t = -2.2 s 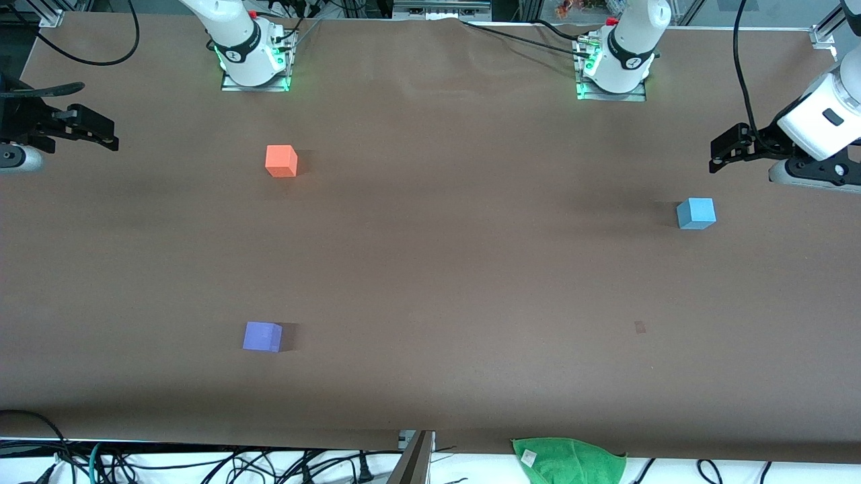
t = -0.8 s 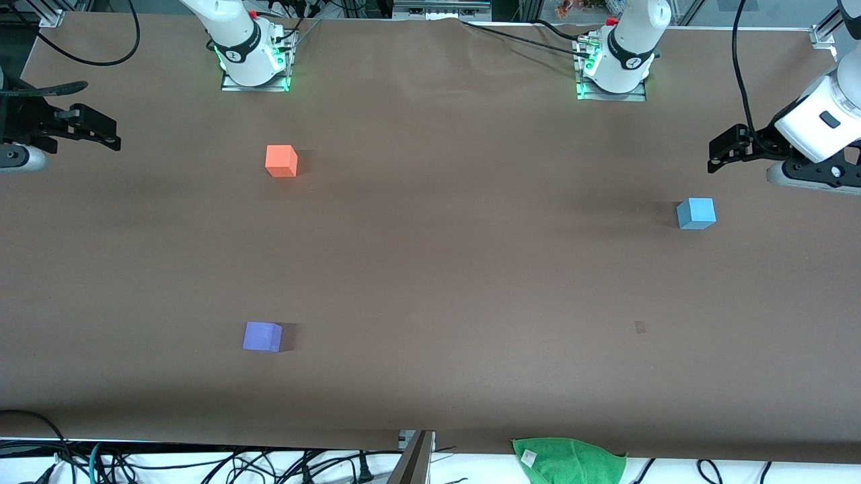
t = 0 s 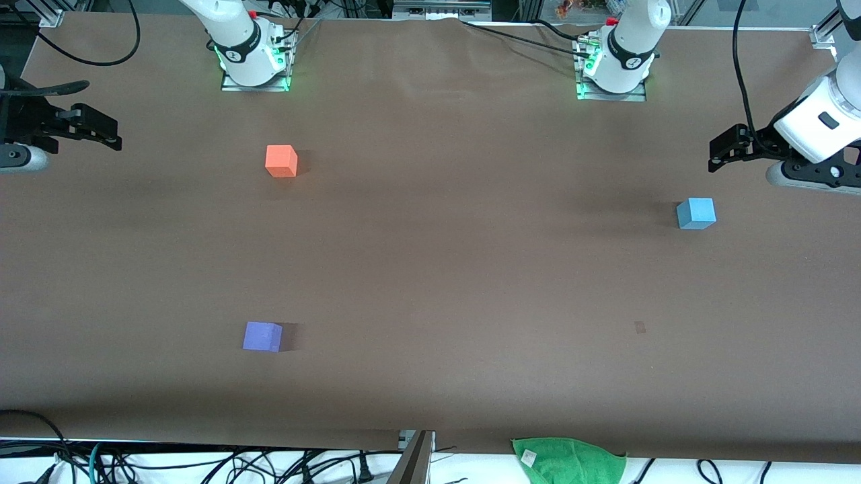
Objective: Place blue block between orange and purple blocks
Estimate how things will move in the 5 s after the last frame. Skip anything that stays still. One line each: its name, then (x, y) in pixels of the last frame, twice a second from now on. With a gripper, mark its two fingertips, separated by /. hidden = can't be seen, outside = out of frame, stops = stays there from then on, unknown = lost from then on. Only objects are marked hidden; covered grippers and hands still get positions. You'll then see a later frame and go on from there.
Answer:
light blue block: (696, 214) (696, 214) (696, 214) (696, 214) (696, 214) (696, 214) (696, 215) (703, 211) (648, 209) hidden hidden
robot's left gripper: (712, 167)/(766, 174) (709, 179)/(760, 185) (731, 201)/(776, 200) (713, 215)/(753, 215) (690, 207)/(726, 210) (684, 208)/(718, 211) (682, 213)/(704, 215) (691, 212)/(712, 216) (658, 203)/(683, 212) (540, 196)/(564, 202) (452, 209)/(474, 212)

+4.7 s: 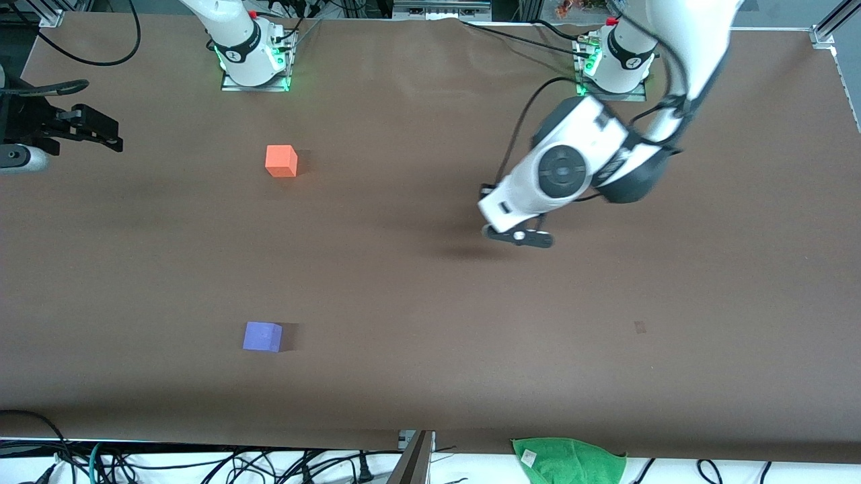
robot's left gripper: (497, 198)/(520, 203) (437, 210)/(458, 212) (423, 217)/(446, 218) (420, 219)/(455, 219) (469, 202)/(511, 203) (606, 222)/(657, 216) (679, 211)/(732, 204) (708, 187)/(757, 187) (703, 176)/(754, 177) stops
robot's right gripper: (60, 149)/(118, 146) (61, 150)/(119, 146) (61, 150)/(119, 146) (61, 150)/(119, 146) (61, 150)/(119, 147) (75, 151)/(132, 146) (122, 151)/(178, 144) (196, 157)/(249, 149) (272, 179)/(319, 166) (312, 198)/(354, 183) (374, 222)/(413, 211)

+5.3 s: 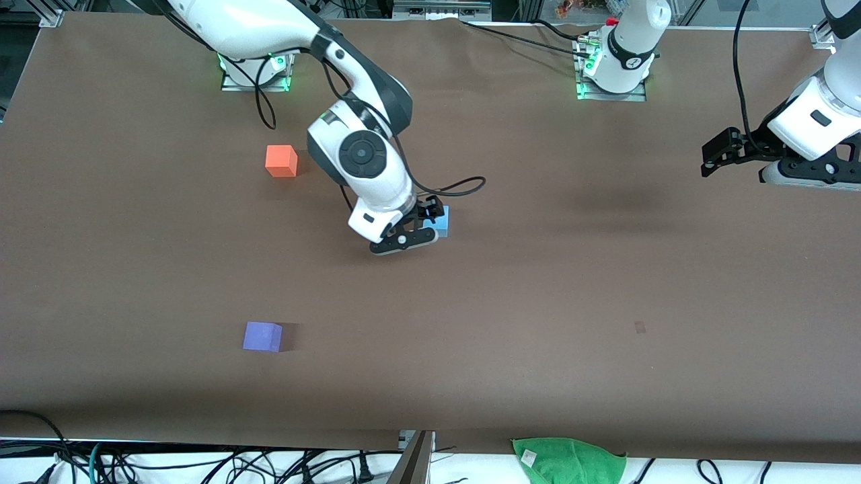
light blue block: (436, 221) (436, 221) hidden hidden hidden hidden (280, 250) (273, 245) stops
robot's right gripper: (393, 230)/(431, 221) (416, 227)/(452, 223) (419, 225)/(454, 221) (426, 228)/(448, 225) (414, 241)/(434, 239) (339, 252)/(362, 250) (236, 259)/(258, 256) (251, 252)/(271, 250) (256, 248)/(276, 246) stops

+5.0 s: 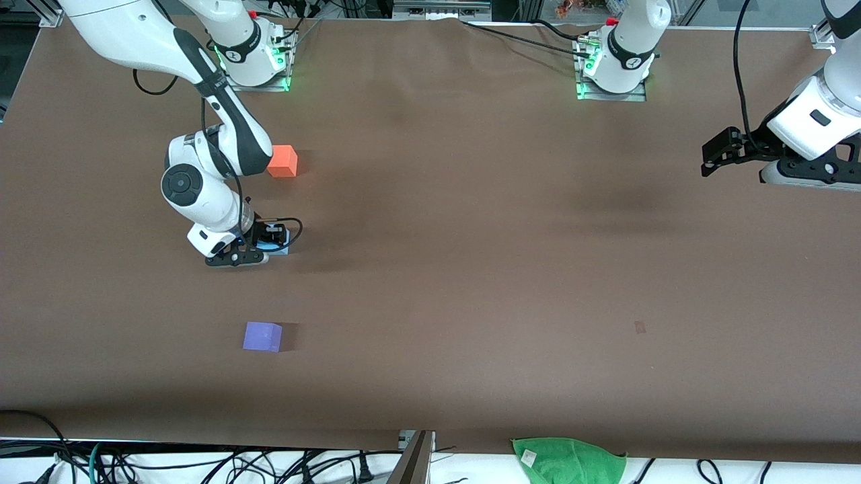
robot's right gripper: (260, 246)/(279, 244) (258, 246)/(281, 244) (250, 246)/(284, 243) (223, 252)/(262, 246) (172, 236)/(219, 229) (127, 221)/(179, 213) (100, 184)/(156, 176) (76, 154)/(138, 147) (77, 136)/(135, 129) stops

